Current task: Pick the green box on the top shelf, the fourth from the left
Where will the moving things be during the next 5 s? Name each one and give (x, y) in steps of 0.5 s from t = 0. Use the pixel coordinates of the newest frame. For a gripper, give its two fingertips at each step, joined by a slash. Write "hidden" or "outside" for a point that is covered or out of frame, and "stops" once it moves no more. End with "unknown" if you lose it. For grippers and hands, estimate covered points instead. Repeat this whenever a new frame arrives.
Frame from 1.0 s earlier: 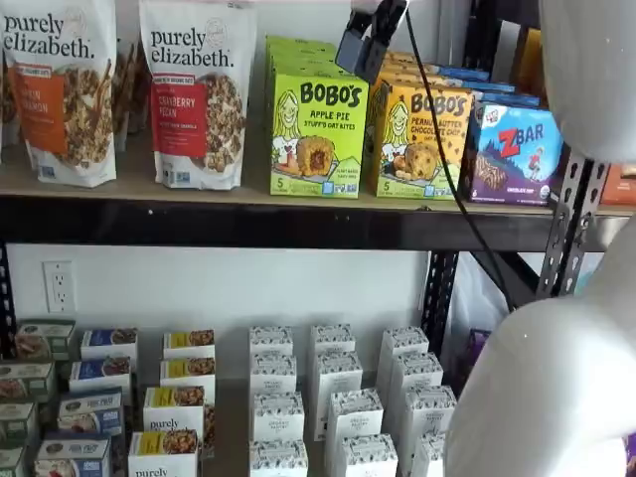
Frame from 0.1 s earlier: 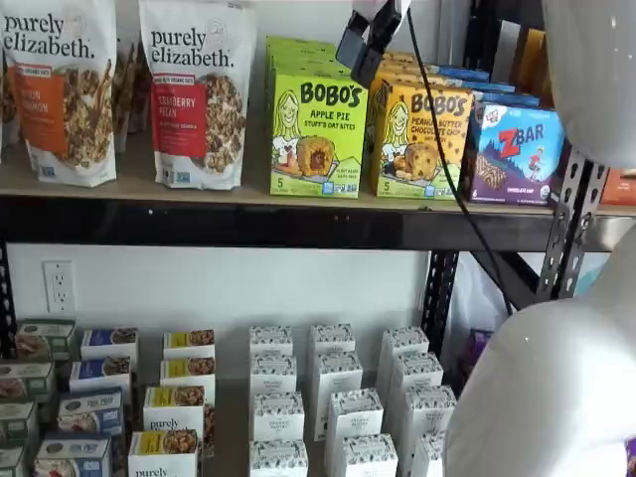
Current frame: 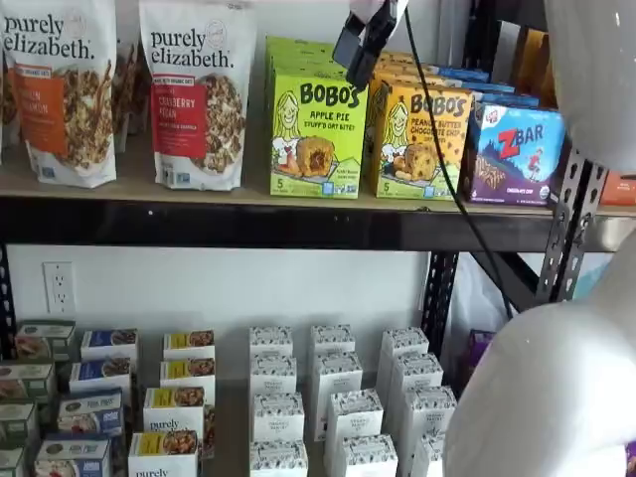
robot gripper: (355, 86)/(340, 63) (344, 82)/(331, 57) (340, 80)/(329, 54) (343, 85)/(331, 59) (346, 93)/(333, 67) (346, 100)/(334, 72) (346, 107)/(335, 77) (346, 114)/(335, 83) (346, 119)/(336, 88) stops

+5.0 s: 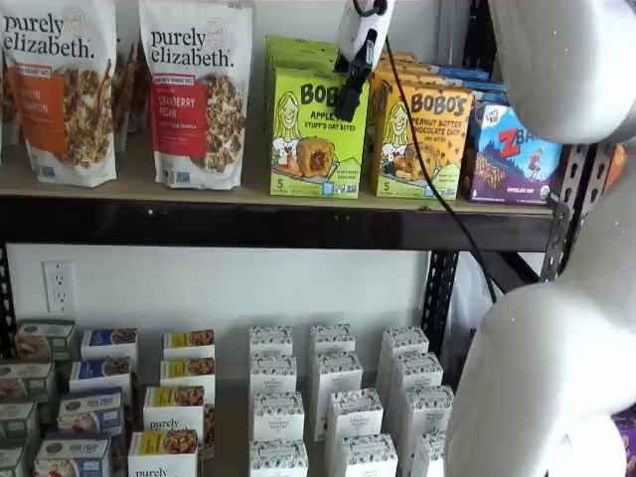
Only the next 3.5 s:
green Bobo's apple pie box: (318, 133) (318, 133) (318, 133) (318, 133) (317, 131) (318, 129) (322, 126) (331, 124)
robot gripper: (343, 118)/(336, 90) (342, 119)/(336, 91) (341, 120)/(336, 93) (339, 120)/(336, 95) (338, 118)/(336, 103) (340, 115)/(338, 101) (345, 110)/(342, 96) (354, 107)/(350, 92)

